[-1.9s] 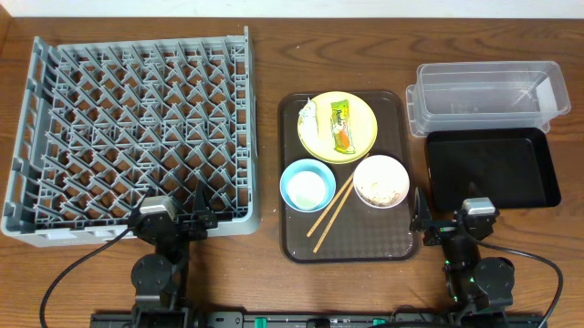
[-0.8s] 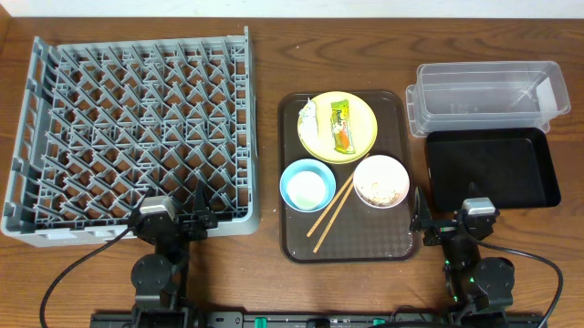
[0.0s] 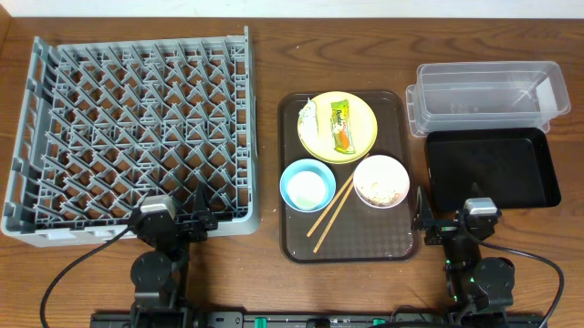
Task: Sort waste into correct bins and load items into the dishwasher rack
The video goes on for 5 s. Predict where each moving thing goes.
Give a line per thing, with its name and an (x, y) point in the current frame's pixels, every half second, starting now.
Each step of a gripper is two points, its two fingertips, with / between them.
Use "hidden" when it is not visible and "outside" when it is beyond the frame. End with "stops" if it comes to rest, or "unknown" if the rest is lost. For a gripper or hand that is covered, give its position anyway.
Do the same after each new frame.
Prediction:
yellow-green snack wrapper: (342, 127) (342, 127) (342, 127) (342, 127) (342, 127) (340, 127) (416, 109) (461, 102) stops
robot's right gripper: (422, 187)/(471, 186) (427, 167)/(479, 166) (398, 122)/(445, 111) (348, 117)/(378, 108) (328, 136)/(359, 132) (344, 130)/(344, 130) (441, 62)/(441, 62) (461, 76)/(477, 92) (409, 71)/(432, 81) (310, 109)/(334, 104) (309, 126)/(320, 124)

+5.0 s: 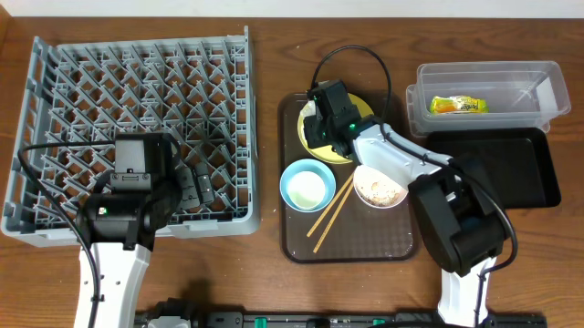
crumpled white napkin: (308, 121) (313, 119) (416, 71) (462, 100) (470, 112) stops
pale pink bowl: (381, 181) (381, 181) (381, 181) (381, 181) (381, 181) (381, 181) (383, 182) (382, 187) (381, 187) (402, 153) (437, 154)
rice food scraps: (381, 187) (381, 187) (381, 187) (381, 187) (381, 187) (381, 187) hidden hidden hidden (408, 152) (442, 163)
robot's right gripper: (309, 126)/(320, 124) (316, 127)/(317, 127) (426, 60)/(430, 61) (456, 78)/(482, 91) (387, 125)/(411, 126) (351, 185)/(365, 181) (355, 193)/(364, 190) (358, 197)/(361, 196) (362, 193)/(362, 193) (374, 146)/(374, 146) (429, 143)/(429, 143)

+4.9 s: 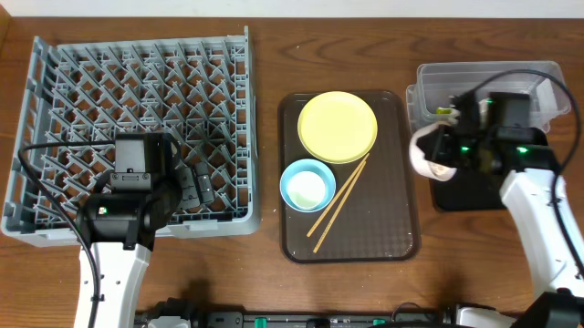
pale pink bowl: (433, 152) (451, 161) (464, 156) (495, 160) (481, 153) (461, 145) (441, 136) (413, 131) (379, 128) (346, 125) (342, 120)
rice food scraps: (438, 161) (457, 169) (468, 177) (486, 179) stops
robot's right gripper: (420, 142)/(420, 142) (446, 150)/(446, 150) (473, 146)/(473, 146) (509, 150)/(509, 150) (494, 145)/(494, 145) (482, 138)/(482, 138) (449, 130)/(449, 130) (390, 122)/(390, 122) (333, 120)/(333, 120) (324, 140)/(338, 131) (317, 142)/(332, 129)

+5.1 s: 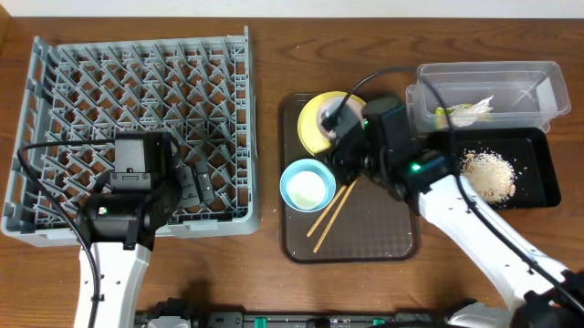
white cup: (307, 189) (309, 189) (316, 159) (313, 134) (310, 127) (309, 128) (283, 131) (240, 134) (196, 138) (162, 170) (170, 177)
robot's left gripper: (155, 189)/(203, 177) (155, 189)/(203, 177) (157, 189)/(204, 177) (233, 137)/(261, 126) (293, 130)/(302, 118) (319, 131)/(324, 122) (318, 127)/(324, 122) (277, 121)/(288, 114) (173, 152)/(196, 137) (141, 183)/(168, 168) (147, 190)/(182, 170)
robot's right gripper: (317, 157)/(329, 147) (317, 180)/(322, 177) (329, 149)/(329, 149) (328, 121)/(328, 121) (319, 118)/(319, 118) (317, 119)/(317, 119) (320, 115)/(321, 112) (339, 107)/(341, 105) (360, 131)/(366, 130) (386, 125)/(393, 124) (387, 128)/(396, 127)

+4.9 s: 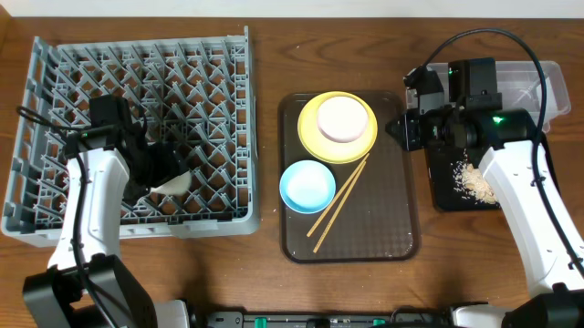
light blue bowl: (308, 186) (308, 186) (308, 186) (308, 186) (308, 185) (277, 159) (226, 117) (190, 69) (175, 58) (193, 57) (214, 53)
robot's left gripper: (148, 189)/(180, 170) (148, 179)/(187, 160) (259, 151)/(298, 159) (313, 189)/(338, 203) (322, 199)/(326, 201) (324, 178)/(325, 178) (231, 101)/(232, 101) (187, 68)/(187, 68) (169, 47)/(169, 46) (181, 39)/(182, 38) (222, 45)/(223, 44)
robot's right gripper: (388, 127)/(395, 126) (392, 130)/(404, 128) (419, 125)/(437, 124) (423, 127)/(441, 127) stops

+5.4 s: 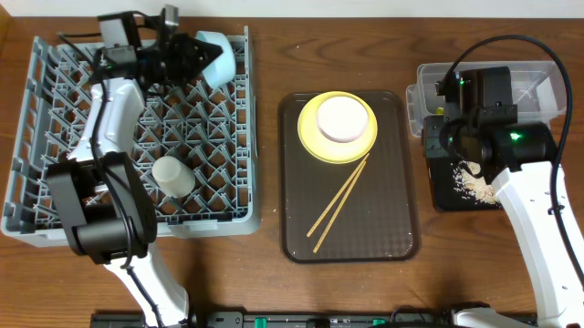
pale pink bowl: (342, 118) (342, 118) (342, 118) (342, 118) (342, 118) (342, 118) (342, 119) (343, 120) (301, 113) (259, 106) (234, 101)
light blue bowl: (215, 59) (204, 64) (196, 79) (189, 92) (189, 92) (189, 92) (189, 92) (189, 92) hidden hidden hidden
robot's left gripper: (217, 51)/(218, 51) (207, 64)/(208, 63) (189, 100)/(196, 85) (160, 87)/(179, 74) (266, 81)/(292, 88) (332, 118)/(352, 136) (341, 123)/(359, 142) (339, 135)/(349, 146) (339, 133)/(339, 134) (284, 109)/(285, 109) (226, 94)/(226, 93)
robot's right gripper: (425, 133)/(441, 133) (425, 133)/(441, 133) (425, 134)/(442, 134) (428, 133)/(445, 134) (444, 137)/(461, 140) (458, 142)/(477, 148) stops

